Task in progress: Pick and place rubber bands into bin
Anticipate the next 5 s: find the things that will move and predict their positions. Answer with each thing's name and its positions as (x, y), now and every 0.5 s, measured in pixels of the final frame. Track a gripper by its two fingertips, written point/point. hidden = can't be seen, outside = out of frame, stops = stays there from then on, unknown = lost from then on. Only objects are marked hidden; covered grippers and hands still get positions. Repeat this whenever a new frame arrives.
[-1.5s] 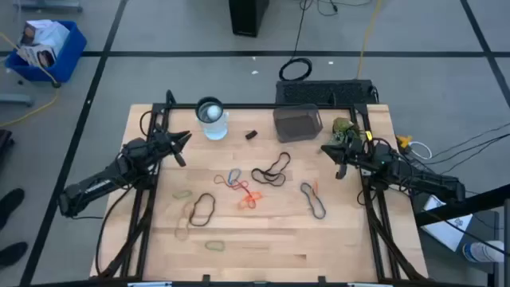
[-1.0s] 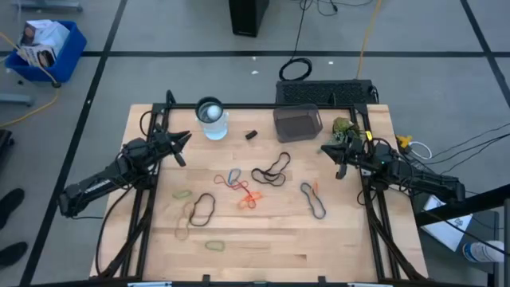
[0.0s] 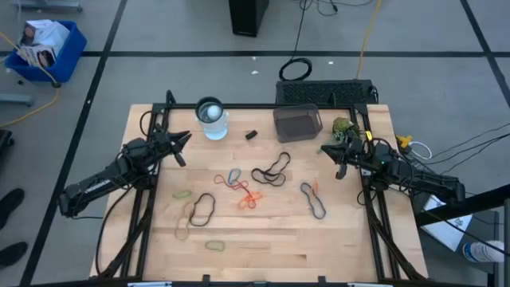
robot's right gripper: (321, 147)/(321, 147) (321, 147)/(321, 147) (321, 147)/(321, 147) (321, 147)/(321, 147) (321, 148)/(321, 148) (321, 148)/(321, 147) (324, 146)/(324, 143) stops

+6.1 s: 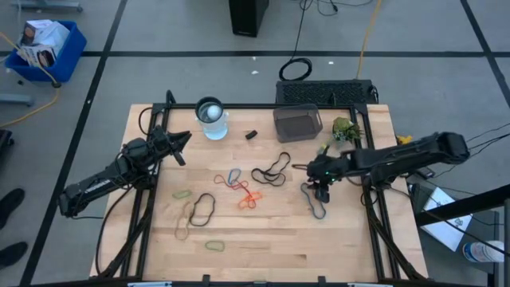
small orange rubber band: hidden (315, 191) (315, 191) (315, 191) (315, 191) (315, 191) (314, 188) (299, 156) (292, 116) (296, 116) hidden
robot's right gripper: (308, 187)/(309, 182) (313, 186)/(314, 182) (314, 186)/(314, 183) (314, 187)/(314, 184) (314, 186)/(313, 182) (311, 186)/(311, 184) (310, 182)/(310, 181) (298, 148)/(298, 148) (295, 108)/(295, 108) (300, 114)/(300, 114) (300, 124)/(300, 124)

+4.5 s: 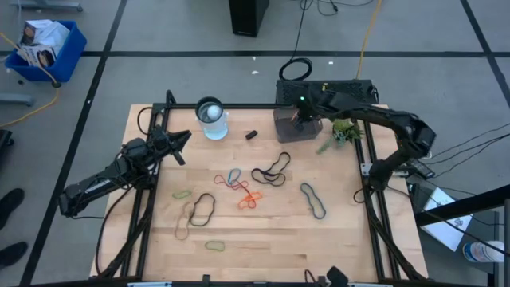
small orange rubber band: (296, 116) hidden hidden hidden (295, 127) stops
blue-gray rubber band: (313, 201) (313, 201) (313, 201) (313, 201) (313, 201) (313, 201) (313, 201) (313, 201) (313, 202) (307, 194) (295, 169)
robot's right gripper: (300, 114)/(300, 114) (300, 124)/(300, 124) (298, 123)/(299, 122) (297, 123)/(301, 119) (290, 129)/(293, 124) (303, 175)/(301, 168) (306, 187)/(305, 180) (306, 188)/(306, 182) (305, 188)/(305, 187) (290, 189)/(290, 189) (286, 154)/(286, 154)

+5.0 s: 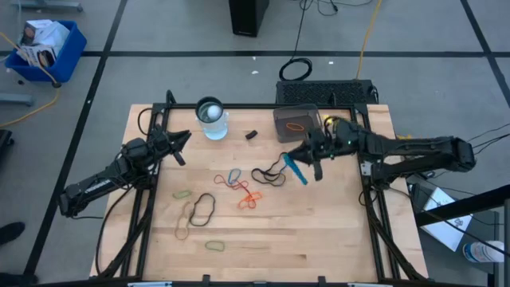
blue-gray rubber band: (295, 169) (289, 118) (292, 111) (295, 122) (300, 129) (301, 129) (302, 129) (303, 130) (303, 130) hidden (303, 130)
robot's right gripper: (286, 154)/(286, 154) (292, 99)/(292, 99) (295, 99)/(295, 99) (295, 113)/(295, 113) (302, 127)/(302, 127) (300, 127)/(301, 125) (298, 124)/(302, 119) (299, 114)/(304, 108) (291, 133)/(294, 127) (283, 166)/(284, 161) (277, 179)/(277, 174)

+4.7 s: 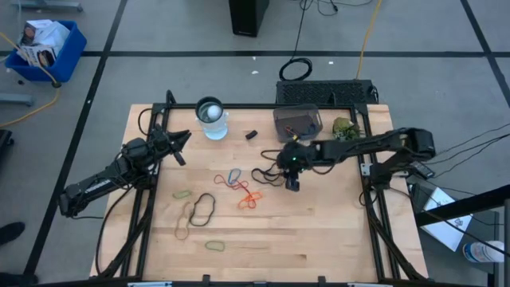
black rubber band: (269, 177) (269, 177) (269, 178) (269, 178) (273, 175) (276, 147) (289, 123) (293, 118) (289, 125) stops
robot's right gripper: (278, 174)/(279, 169) (277, 180)/(278, 175) (276, 180)/(276, 175) (276, 178)/(276, 178) (273, 170)/(273, 169) (282, 133)/(282, 133) (294, 99)/(294, 99) (294, 105)/(294, 105) (293, 117)/(293, 117) (295, 123)/(295, 123) (295, 123)/(295, 123)

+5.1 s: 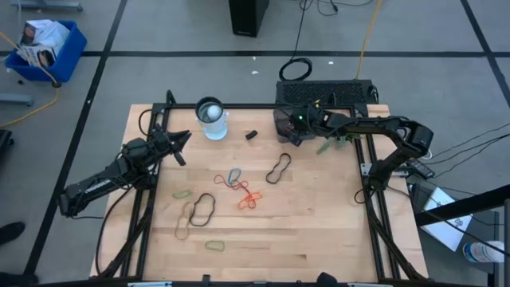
black rubber band: (278, 168) (278, 168) (278, 168) (278, 168) (278, 168) (278, 168) (278, 168) (277, 168) (279, 156) (292, 129) (301, 114)
robot's right gripper: (295, 124)/(296, 122) (293, 124)/(297, 119) (289, 120)/(292, 114) (286, 142)/(288, 137) (288, 154)/(290, 149) (289, 159)/(291, 154) (289, 161)/(292, 157) (290, 159)/(290, 158) (282, 142)/(282, 141) (297, 108)/(297, 108) (301, 94)/(301, 94)

